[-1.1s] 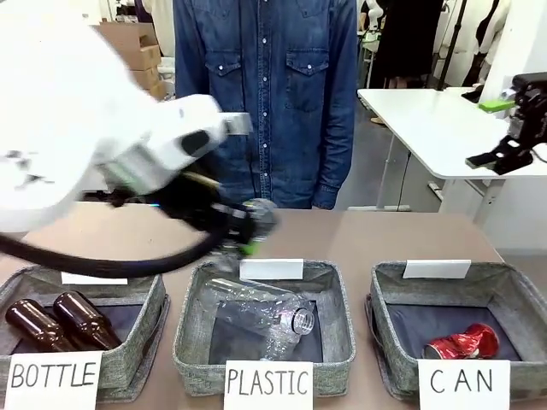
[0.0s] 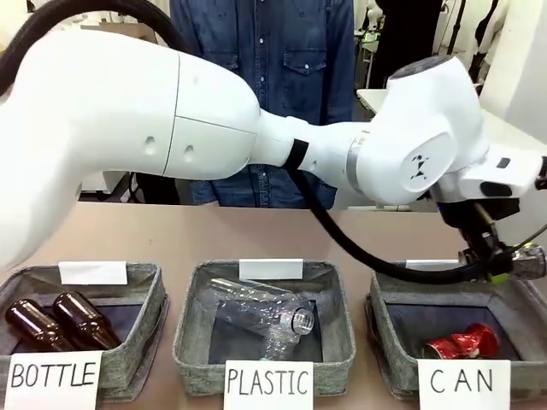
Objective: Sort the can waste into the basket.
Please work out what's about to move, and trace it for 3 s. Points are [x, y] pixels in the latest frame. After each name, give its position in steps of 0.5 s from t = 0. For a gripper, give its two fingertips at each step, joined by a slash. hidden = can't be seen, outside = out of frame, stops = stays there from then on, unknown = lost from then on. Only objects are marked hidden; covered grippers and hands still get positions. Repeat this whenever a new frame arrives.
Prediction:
black Pepsi can: [503, 262] [503, 259] [463, 313] stops
robot's left gripper: [503, 282]/[492, 265] [508, 278]/[486, 248] [510, 280]/[485, 245] [482, 263]/[457, 232] [347, 169]/[316, 161] [205, 173]/[182, 191] [108, 87]/[128, 127]
robot's right gripper: outside outside outside outside [503, 176]/[511, 124] [391, 158]/[389, 106] [402, 115]/[400, 61]

